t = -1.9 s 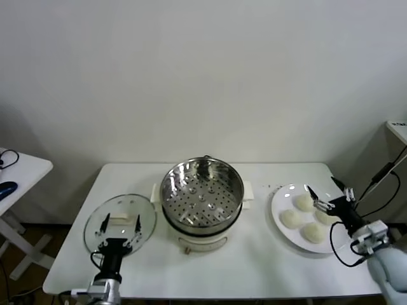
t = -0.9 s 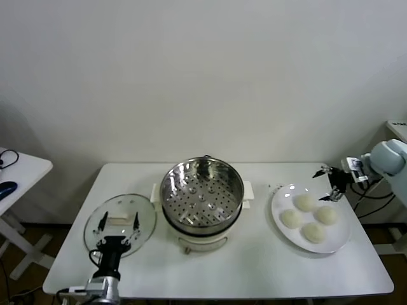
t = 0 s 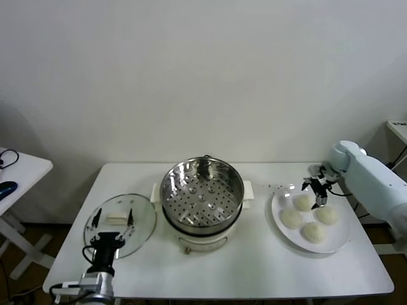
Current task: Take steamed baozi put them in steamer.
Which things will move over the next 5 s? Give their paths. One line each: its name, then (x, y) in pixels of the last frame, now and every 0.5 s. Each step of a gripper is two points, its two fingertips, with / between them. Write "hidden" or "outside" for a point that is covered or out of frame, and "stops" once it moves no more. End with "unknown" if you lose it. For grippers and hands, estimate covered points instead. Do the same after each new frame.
white baozi: (305, 203) (305, 203) (305, 203) (303, 199) (270, 177) (238, 155) (212, 162) (203, 177) (203, 184) stops
robot's left gripper: (100, 211)/(129, 211) (98, 211)/(128, 210) (98, 211)/(128, 211) (96, 211)/(125, 211) (94, 213)/(124, 213) (96, 214)/(125, 214) (94, 216)/(124, 217) (92, 216)/(122, 217) (92, 217)/(122, 218) (91, 217)/(121, 218) (95, 214)/(124, 215)
robot's right gripper: (302, 191)/(310, 210) (301, 195)/(310, 214) (302, 196)/(310, 213) (298, 189)/(306, 205) (274, 150)/(285, 165) (224, 139)/(243, 149) (195, 164)/(215, 168) (191, 181)/(211, 183) (192, 184)/(212, 186) (193, 179)/(217, 180) (234, 160)/(256, 174)

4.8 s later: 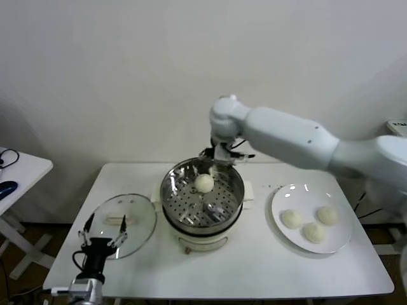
white baozi: (291, 219) (291, 219) (291, 219) (291, 219) (291, 219) (291, 218) (289, 211) (284, 178) (237, 162) (207, 169) (188, 193)
robot's left gripper: (92, 216)/(122, 217) (97, 212)/(127, 213) (98, 211)/(128, 213) (99, 211)/(129, 213) (100, 211)/(129, 212) (99, 210)/(129, 212) (99, 210)/(129, 212) (102, 208)/(132, 210) (105, 204)/(135, 207) stops
robot's right gripper: (210, 164)/(234, 171) (270, 165)/(286, 186) (294, 195)/(304, 218) (294, 205)/(301, 227) (286, 208)/(293, 229) (285, 212)/(290, 230) (287, 207)/(291, 223) (276, 167)/(279, 184) (231, 146)/(234, 164) (189, 171)/(192, 188) (180, 191)/(184, 208)

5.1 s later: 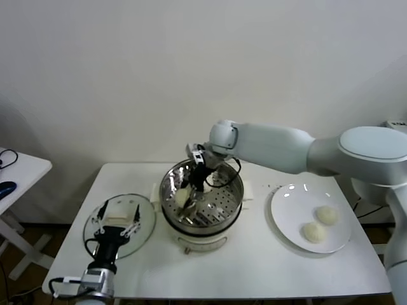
robot's left gripper: (106, 203)/(136, 206) (106, 203)/(135, 206) (106, 203)/(136, 206) (106, 202)/(136, 205) (104, 199)/(134, 202) (111, 197)/(140, 202) (115, 201)/(145, 205) stops
robot's right gripper: (180, 193)/(184, 210) (181, 196)/(185, 213) (181, 194)/(186, 215) (187, 187)/(195, 208) (244, 171)/(257, 194) (298, 190)/(310, 214) (319, 219)/(330, 243) (316, 220)/(327, 244) (311, 220)/(322, 243) (307, 222)/(318, 245) (308, 224)/(317, 243)

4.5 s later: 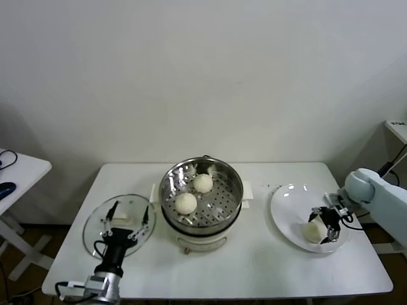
white baozi: (314, 233) (313, 231) (307, 217) (283, 188) (243, 173) (212, 194) (205, 208) (211, 212) stops
robot's left gripper: (116, 203)/(145, 208) (116, 202)/(145, 207) (116, 203)/(145, 207) (119, 203)/(148, 208) (121, 202)/(150, 207) (122, 205)/(150, 212) (124, 207)/(152, 214) stops
robot's right gripper: (308, 222)/(319, 245) (307, 224)/(317, 243) (305, 215)/(314, 234) (276, 169)/(292, 185) (229, 171)/(251, 177) (195, 198)/(217, 197) (194, 213)/(216, 209) (199, 217)/(220, 212) (199, 220)/(220, 215) (197, 219)/(222, 213) (194, 205)/(220, 201)

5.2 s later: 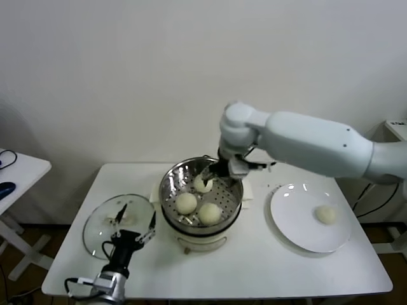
white baozi: (326, 215) (326, 215) (326, 215) (326, 215) (326, 215) (326, 215) (326, 214) (324, 210) (312, 194) (274, 179) (237, 165)
robot's left gripper: (124, 207)/(152, 213) (123, 199)/(152, 204) (128, 201)/(156, 207) (126, 203)/(155, 209) (123, 205)/(151, 210) (122, 205)/(150, 210) (121, 205)/(150, 210) (120, 204)/(149, 209) (124, 203)/(152, 209) (128, 201)/(157, 206) (130, 201)/(159, 207)
robot's right gripper: (206, 187)/(232, 189) (265, 154)/(284, 175) (314, 173)/(324, 196) (333, 193)/(341, 216) (325, 202)/(333, 224) (320, 205)/(328, 226) (320, 206)/(327, 226) (321, 205)/(327, 222) (310, 184)/(315, 201) (269, 141)/(275, 158) (232, 150)/(236, 168)

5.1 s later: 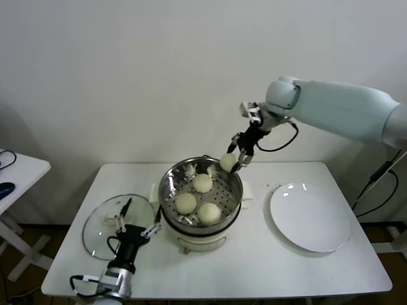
white baozi: (229, 162) (221, 182) (224, 189) (224, 191) stops
robot's left gripper: (130, 201)/(158, 206) (127, 200)/(156, 206) (125, 201)/(154, 206) (125, 202)/(154, 207) (126, 202)/(154, 207) (125, 201)/(153, 205) (121, 197)/(150, 202) (117, 196)/(148, 201) (109, 196)/(139, 202) (97, 194)/(121, 206) (104, 199)/(115, 215)
robot's right gripper: (227, 156)/(231, 174) (219, 177)/(223, 194) (221, 184)/(224, 200) (221, 186)/(225, 203) (220, 184)/(224, 204) (218, 177)/(223, 197) (232, 165)/(235, 189) (252, 151)/(243, 174) (283, 143)/(262, 159) (314, 188)/(290, 194) (318, 196)/(292, 200)

